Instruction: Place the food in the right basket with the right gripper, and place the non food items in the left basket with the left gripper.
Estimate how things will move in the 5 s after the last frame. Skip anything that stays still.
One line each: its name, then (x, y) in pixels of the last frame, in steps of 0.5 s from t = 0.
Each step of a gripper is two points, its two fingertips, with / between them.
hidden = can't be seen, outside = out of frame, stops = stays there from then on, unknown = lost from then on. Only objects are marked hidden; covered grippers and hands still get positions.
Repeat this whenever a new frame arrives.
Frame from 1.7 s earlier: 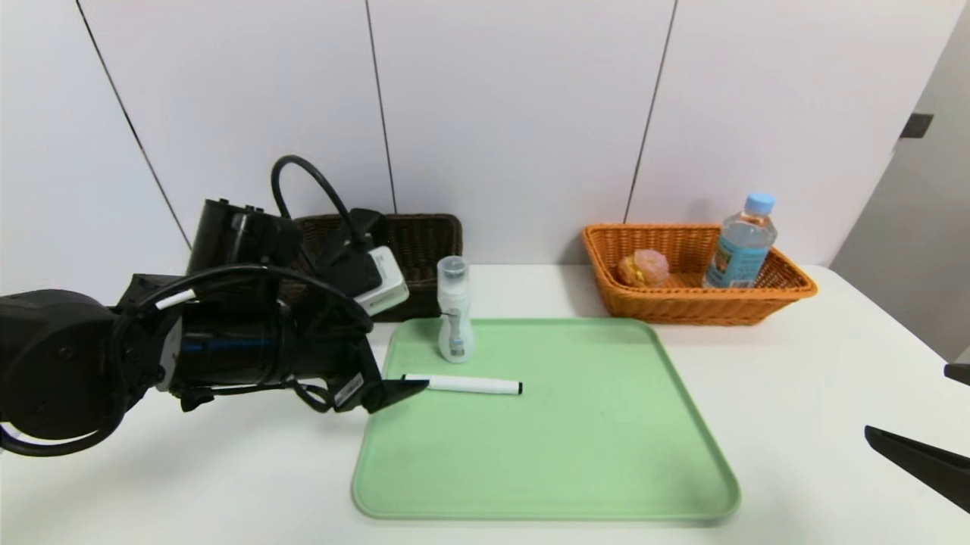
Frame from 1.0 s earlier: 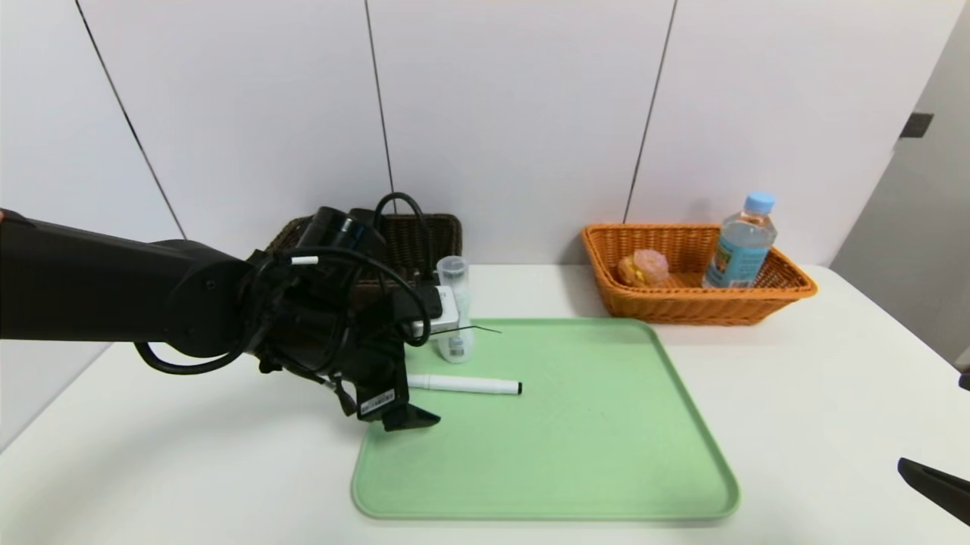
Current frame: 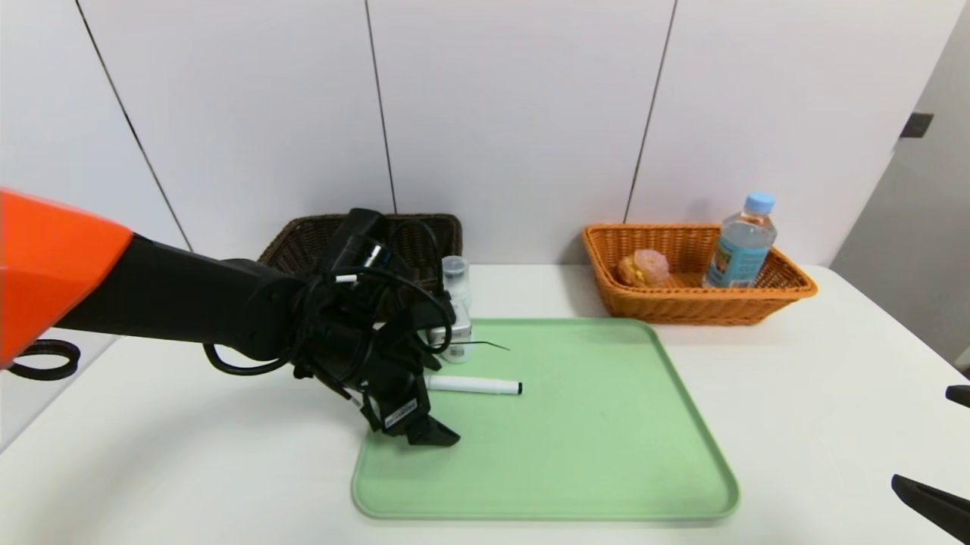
white marker pen: (462, 385) (466, 391) (470, 398) (466, 365) (400, 229) (346, 138) (336, 152) (363, 180) (400, 196) (413, 203) (410, 214)
robot's left gripper: (439, 369)/(458, 437) (443, 381)/(462, 438) (450, 403)/(453, 412) (452, 375)/(454, 381) (424, 258)/(428, 262) (327, 135)/(332, 137) (329, 167)/(334, 169) (349, 194)/(354, 196) (403, 206)/(407, 208) (408, 225)/(413, 226) (407, 216)/(411, 218)
robot's right gripper: (911, 491)/(962, 403) (911, 492)/(962, 403) (908, 492)/(959, 404) (900, 497)/(951, 410) (891, 501)/(943, 415) (874, 460)/(928, 382) (822, 368)/(887, 311) (778, 282)/(851, 245) (767, 287)/(838, 252) (762, 295)/(832, 260) (758, 299)/(828, 264)

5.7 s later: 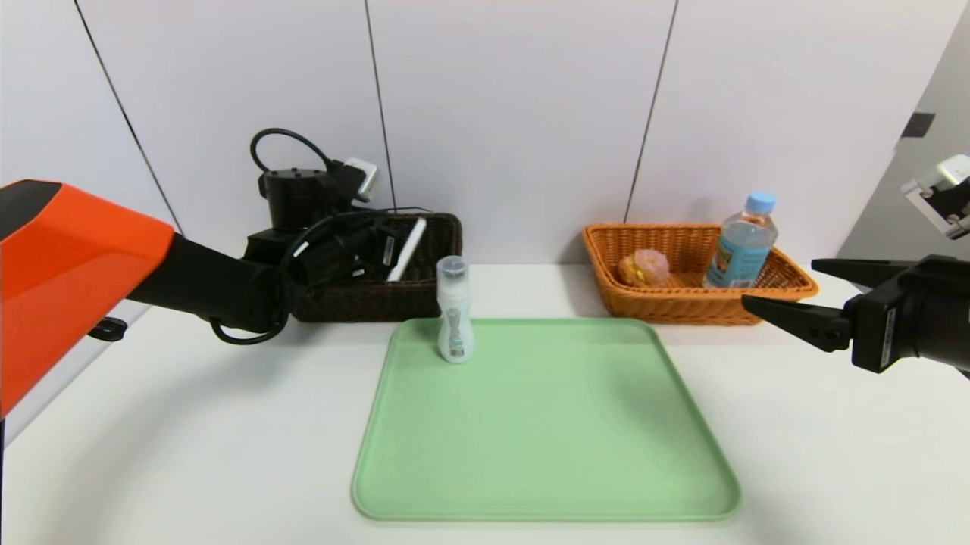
white marker pen: (406, 253) (418, 269) stops
small white bottle: (455, 310) (455, 310) (455, 310) (455, 310) (455, 310) (455, 310) (455, 310) (455, 310) (452, 307) (445, 300) (413, 252)
robot's left gripper: (389, 222)/(404, 227) (369, 199)/(409, 213) (384, 220)/(437, 235) (409, 270)/(469, 297) (414, 299)/(474, 328) (419, 318)/(477, 347) (430, 310)/(487, 337) (434, 301)/(490, 325) (446, 304)/(471, 314) (443, 301)/(461, 308) (412, 255)/(432, 262)
robot's right gripper: (756, 305)/(825, 270) (755, 308)/(824, 274) (753, 304)/(822, 270) (752, 305)/(820, 270) (750, 311)/(818, 277) (746, 321)/(813, 286) (744, 324)/(810, 289) (742, 337)/(807, 301) (738, 339)/(803, 303) (738, 344)/(801, 308) (732, 353)/(794, 316)

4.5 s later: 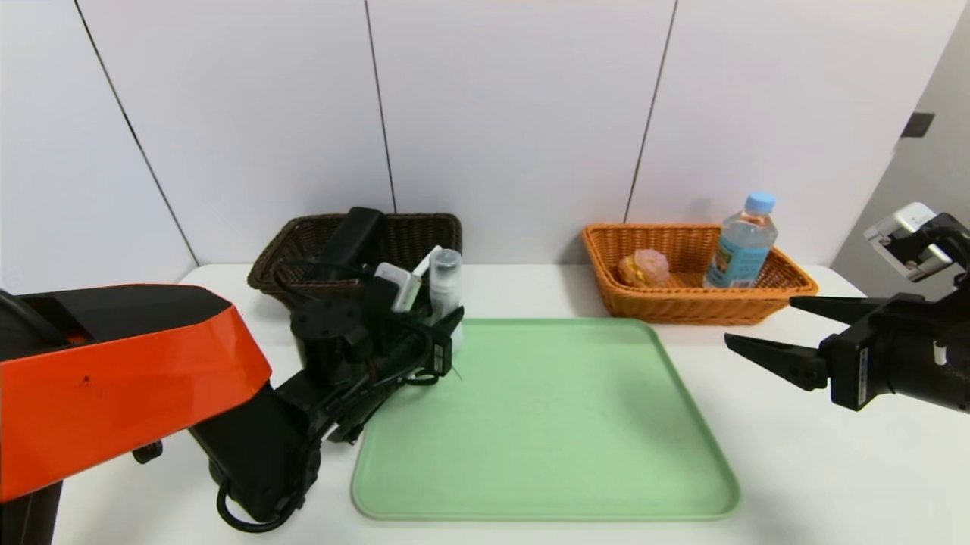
small white bottle: (447, 303) (417, 256) (367, 194) (372, 204) (373, 207) (371, 203) (375, 244) (375, 253) stops
robot's left gripper: (444, 302)/(462, 309) (416, 260)/(436, 268) (364, 197)/(384, 201) (369, 208)/(387, 212) (372, 217)/(390, 222) (366, 196)/(383, 200) (360, 198)/(386, 205) (343, 185)/(390, 197) (296, 176)/(356, 184) (216, 218)/(294, 225) (109, 263)/(217, 263)
robot's right gripper: (738, 343)/(802, 307) (733, 352)/(795, 314) (722, 369)/(782, 329) (720, 371)/(779, 330) (715, 371)/(774, 329) (712, 373)/(769, 330) (712, 372)/(770, 329) (712, 374)/(770, 330) (717, 369)/(776, 324) (745, 347)/(811, 306) (845, 323)/(930, 287)

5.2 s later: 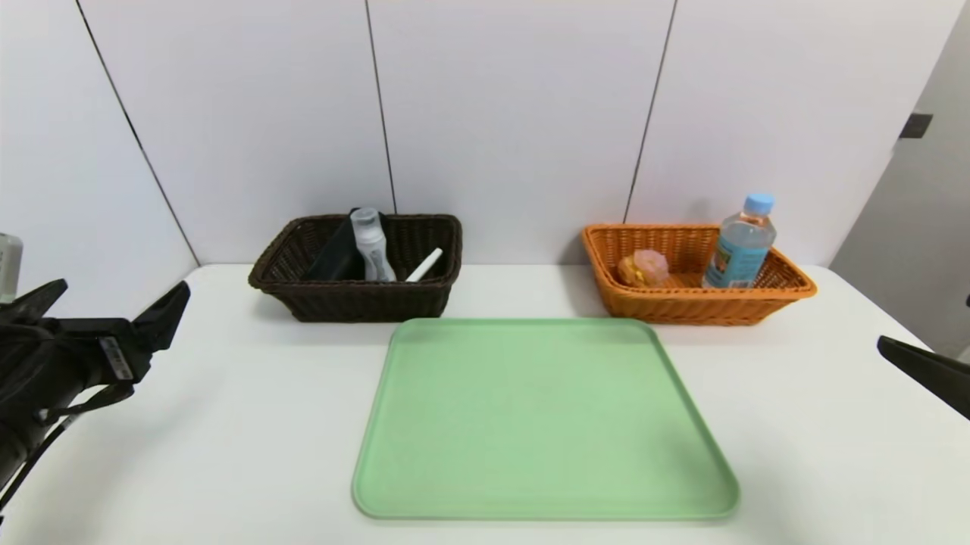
robot's left gripper: (65, 287)/(183, 285) outside/(105, 383) outside/(27, 415) outside outside outside outside outside outside outside outside
robot's right gripper: (892, 345)/outside outside outside outside outside outside outside outside outside outside outside

